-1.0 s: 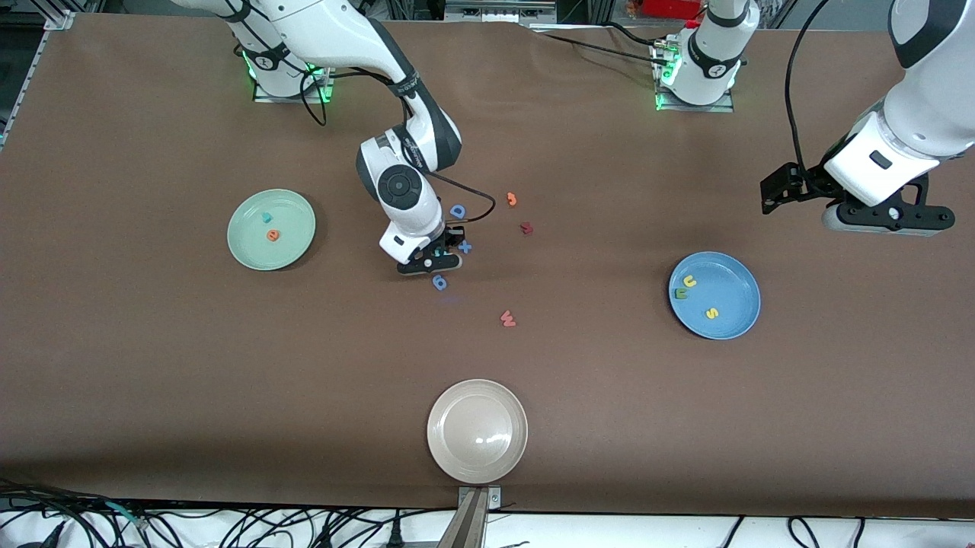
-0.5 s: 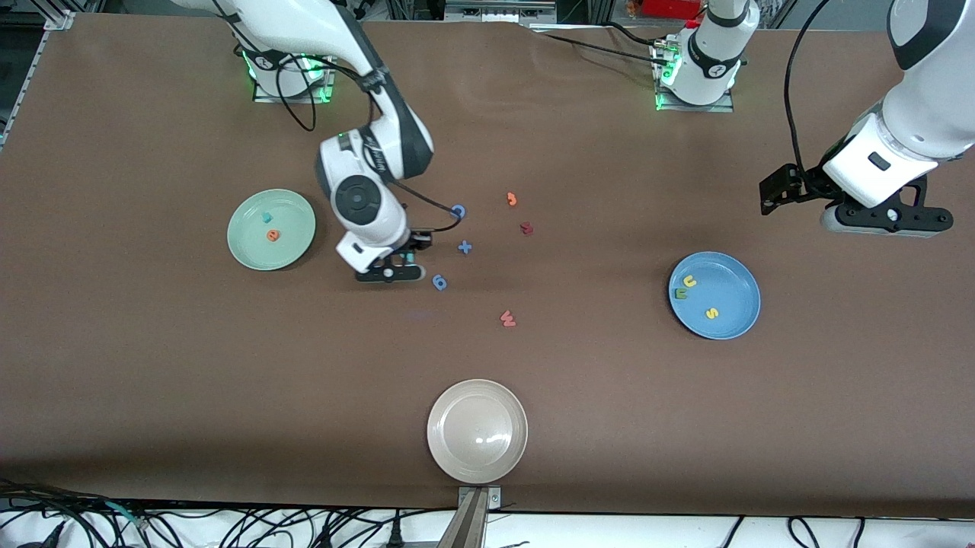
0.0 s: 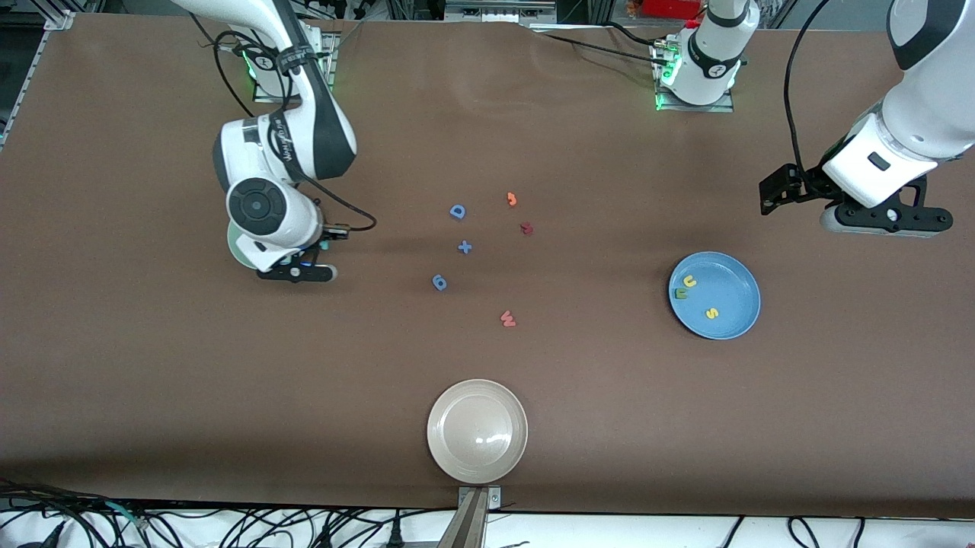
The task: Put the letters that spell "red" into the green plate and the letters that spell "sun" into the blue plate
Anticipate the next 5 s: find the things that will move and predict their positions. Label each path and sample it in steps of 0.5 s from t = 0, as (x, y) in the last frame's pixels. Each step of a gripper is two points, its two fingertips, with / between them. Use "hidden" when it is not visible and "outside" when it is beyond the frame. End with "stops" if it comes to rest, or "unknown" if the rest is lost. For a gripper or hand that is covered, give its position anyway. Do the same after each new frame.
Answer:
robot's right gripper: (313, 234)/(326, 235) (270, 219)/(283, 220) (270, 210)/(282, 210) (267, 210)/(284, 210) (252, 212)/(292, 212) (205, 192)/(253, 192) (151, 174)/(207, 175) (124, 174)/(181, 175) (121, 184)/(175, 184) (116, 195)/(171, 192) (124, 206)/(180, 201)

